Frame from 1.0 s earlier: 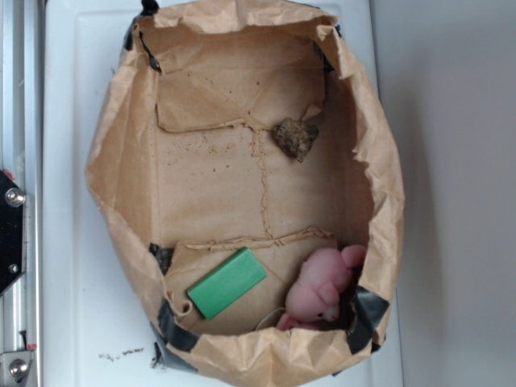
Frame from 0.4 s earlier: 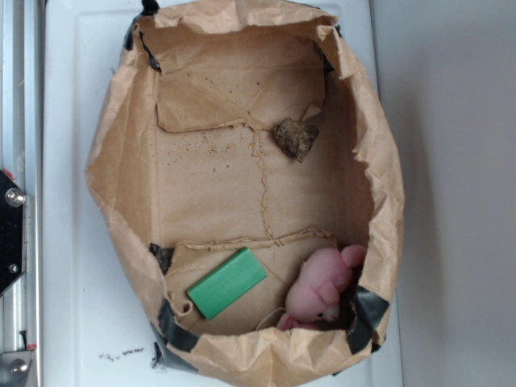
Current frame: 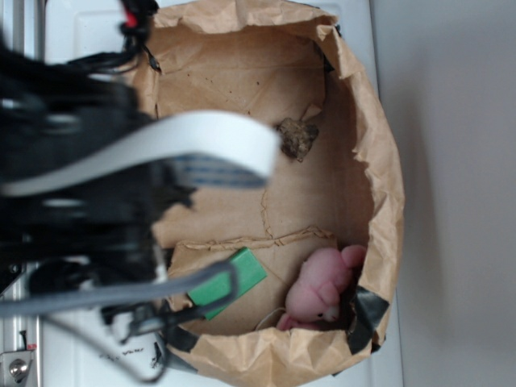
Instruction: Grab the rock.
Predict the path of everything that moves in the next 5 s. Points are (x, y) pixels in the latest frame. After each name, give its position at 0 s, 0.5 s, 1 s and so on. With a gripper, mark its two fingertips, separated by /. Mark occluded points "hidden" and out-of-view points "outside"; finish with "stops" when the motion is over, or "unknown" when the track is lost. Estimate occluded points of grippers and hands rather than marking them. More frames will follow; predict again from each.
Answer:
brown rock: (295, 138) (295, 138) (295, 138) hidden hidden hidden hidden hidden hidden hidden (282, 139)
black robot gripper: (143, 262)/(137, 149) (219, 204)/(202, 99) (262, 176)/(241, 78) (271, 177)/(251, 83) (283, 178)/(264, 90) (293, 178)/(276, 96) (302, 172)/(283, 101) (309, 169)/(292, 104) (310, 167)/(295, 106) (303, 163)/(291, 112) (290, 159)/(279, 113)

